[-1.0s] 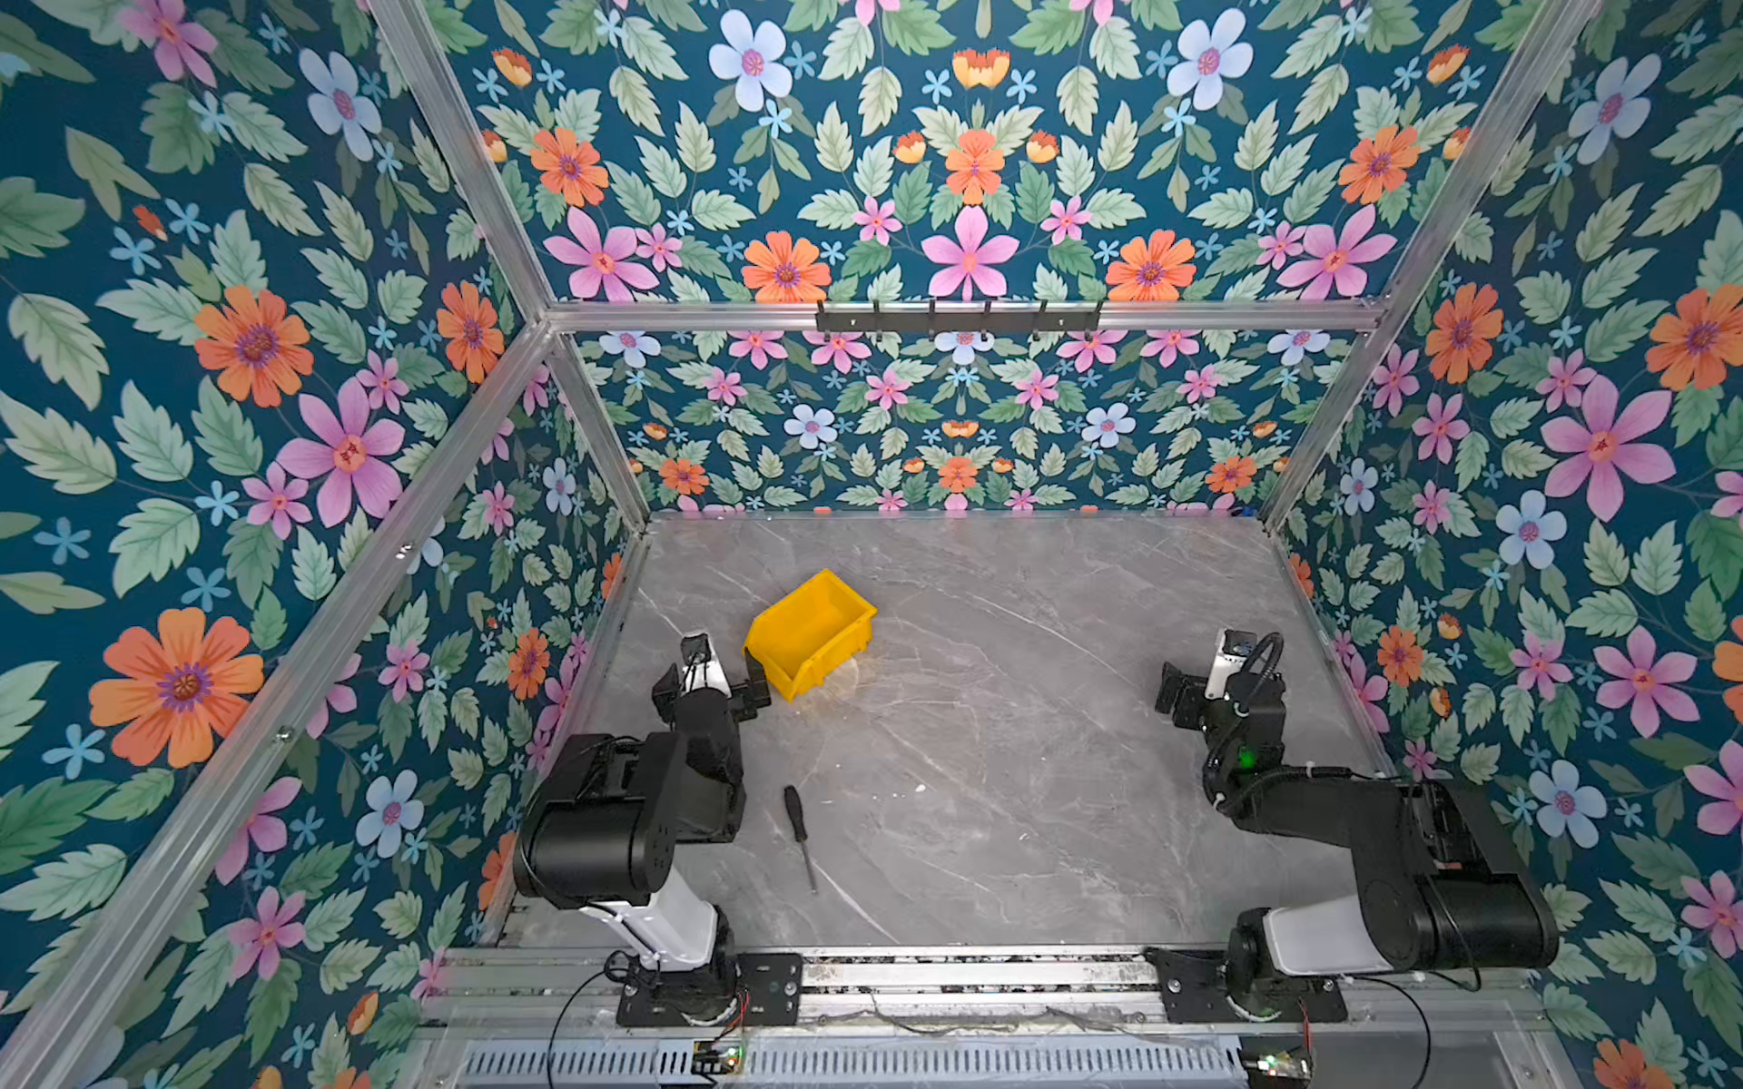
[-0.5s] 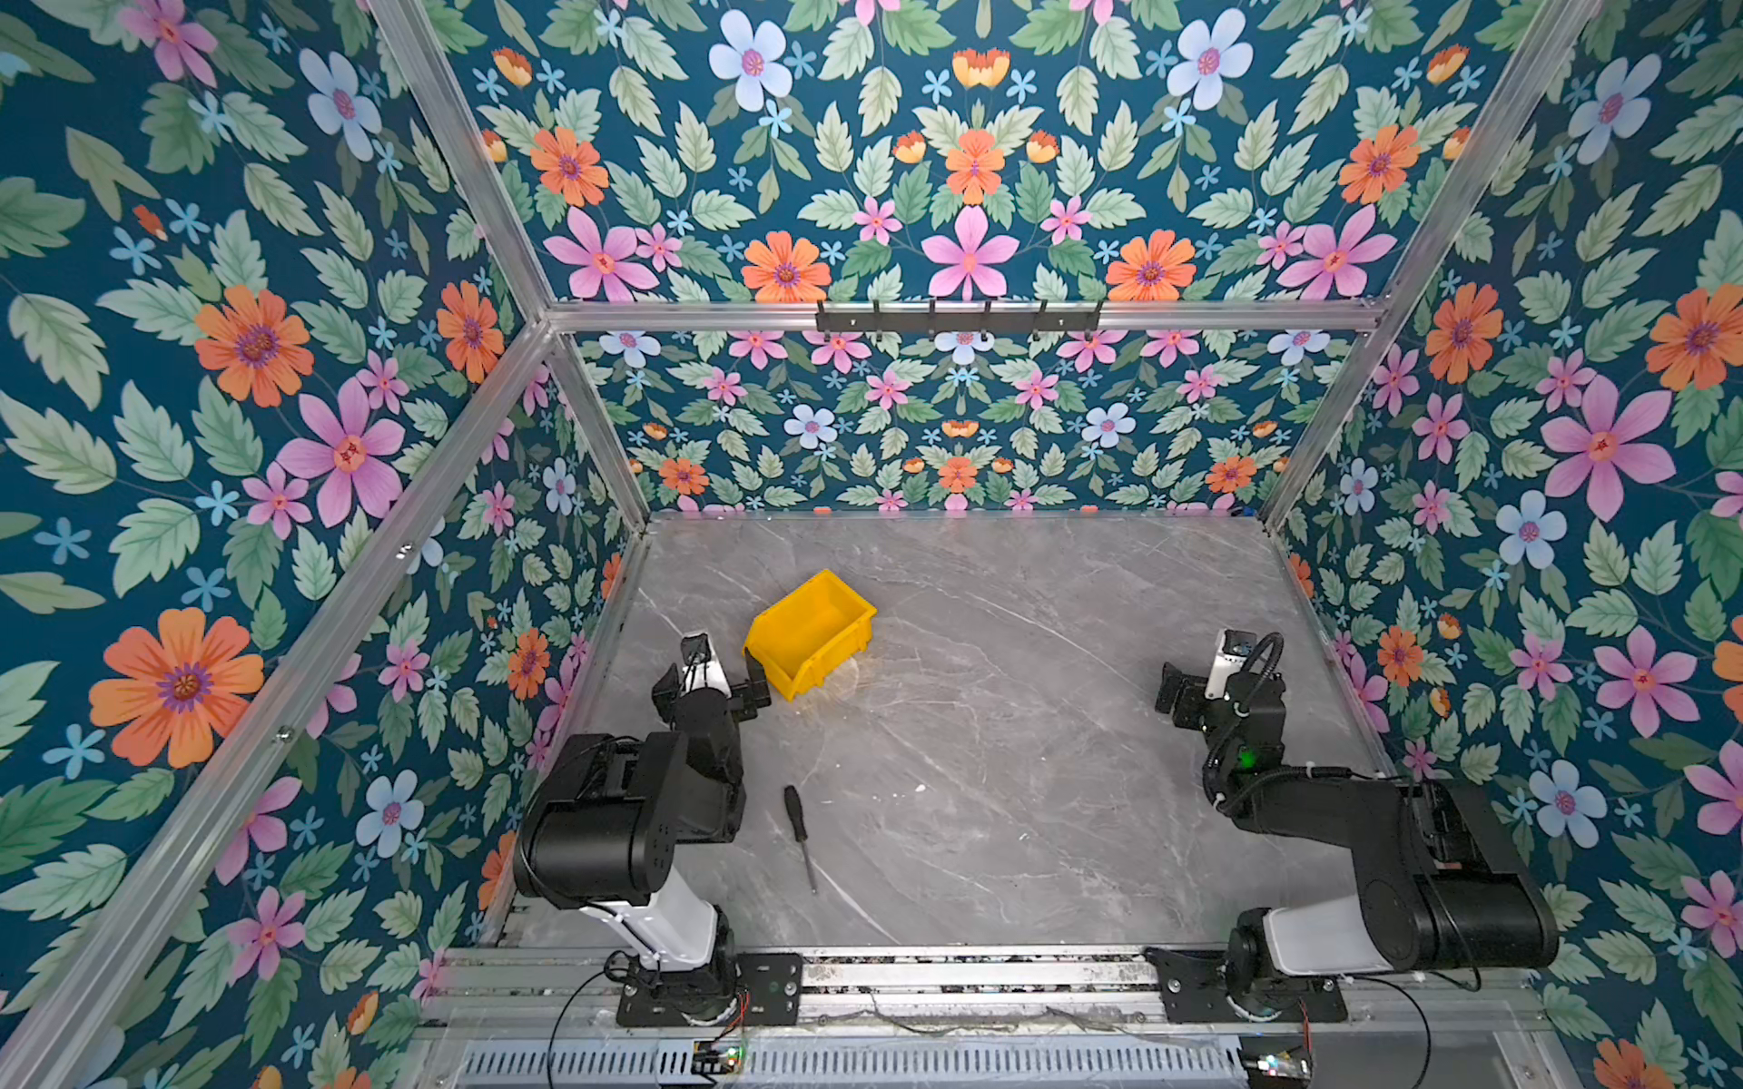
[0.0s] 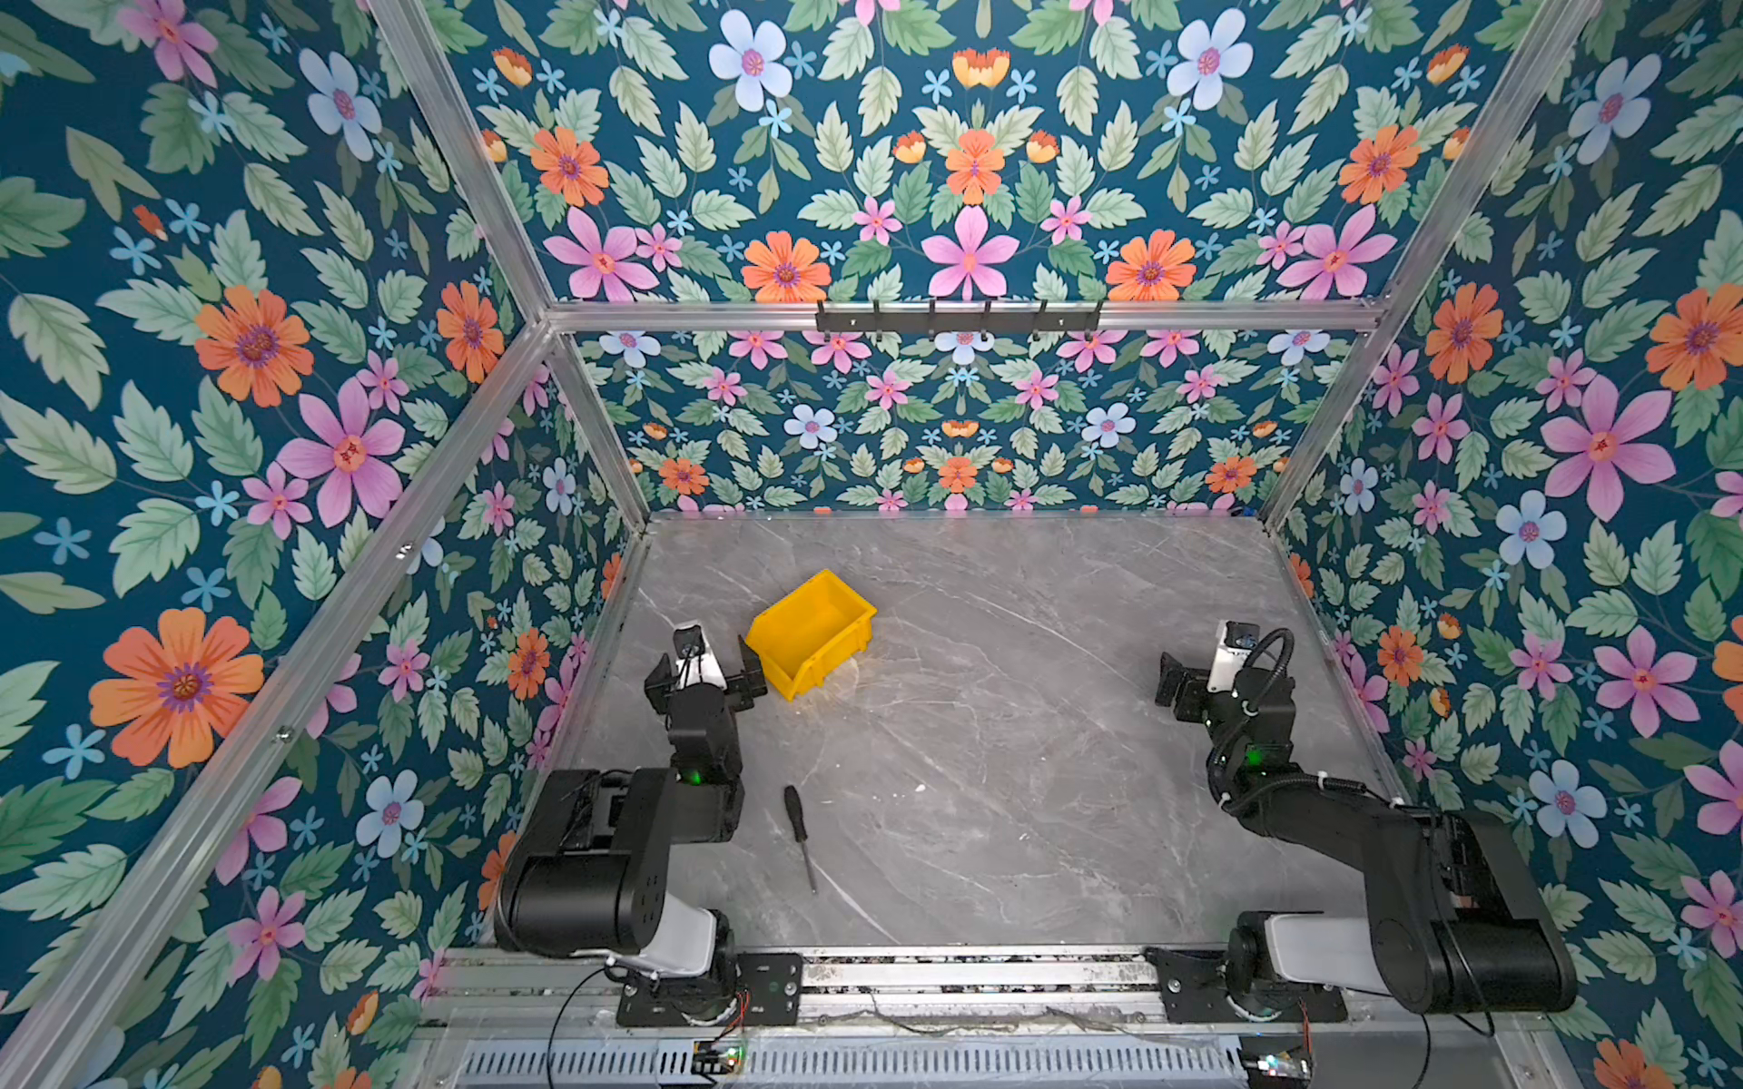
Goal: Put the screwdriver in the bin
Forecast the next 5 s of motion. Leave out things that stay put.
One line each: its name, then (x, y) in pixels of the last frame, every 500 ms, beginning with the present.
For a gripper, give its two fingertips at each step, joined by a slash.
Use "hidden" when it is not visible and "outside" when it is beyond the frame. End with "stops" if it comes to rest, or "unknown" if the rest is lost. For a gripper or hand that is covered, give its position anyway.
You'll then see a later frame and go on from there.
black-handled screwdriver: (801, 833) (801, 833) (801, 833) (801, 833) (801, 833) (802, 832) (803, 831) (803, 822) (801, 754) (798, 690) (805, 653)
left gripper: (662, 656)/(744, 640) (678, 645)/(763, 623) (700, 700)/(803, 681) (724, 757)/(817, 741) (746, 825)/(825, 787) (762, 820)/(818, 795) (777, 815)/(812, 802) (790, 803)/(806, 800) (787, 735)/(803, 732) (790, 668)/(808, 670) (803, 631)/(820, 636)
right gripper: (1163, 653)/(1250, 662) (1111, 648)/(1196, 643) (1019, 711)/(1087, 672) (945, 781)/(1010, 732) (942, 811)/(999, 757) (940, 810)/(998, 756) (938, 809)/(996, 755) (937, 809)/(994, 754) (931, 790)/(991, 741) (931, 767)/(991, 719) (929, 745)/(989, 701)

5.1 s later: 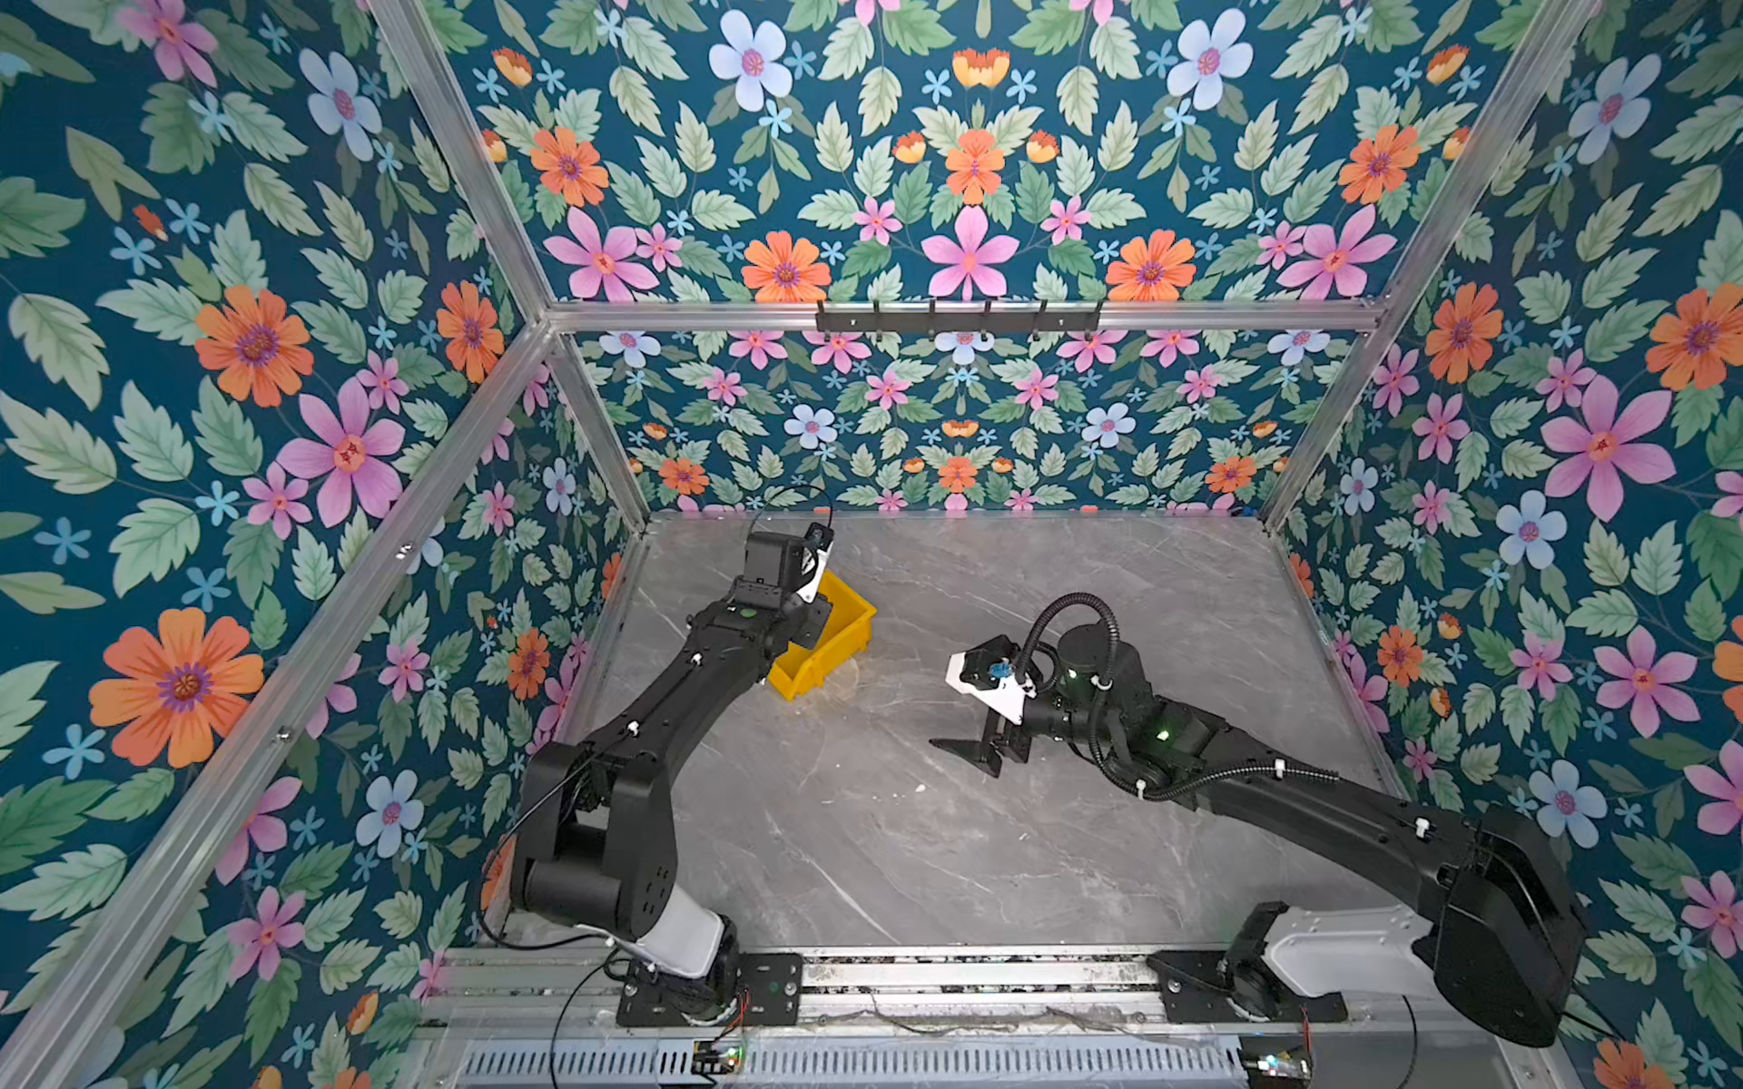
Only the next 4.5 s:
left gripper: (806, 623)/(823, 629) (819, 617)/(833, 626) (824, 622)/(838, 633) (817, 618)/(844, 637) (795, 610)/(831, 634) (752, 626)/(820, 618) (689, 672)/(780, 662) (673, 692)/(759, 679) (673, 670)/(757, 659) (675, 662)/(757, 648)
right gripper: (929, 741)/(989, 697) (914, 711)/(977, 672) (913, 711)/(975, 670) (915, 711)/(978, 670) (918, 702)/(983, 664) (967, 675)/(1038, 645) (1054, 660)/(1133, 646) (1129, 665)/(1214, 669) (1149, 677)/(1234, 683) (1158, 662)/(1245, 670)

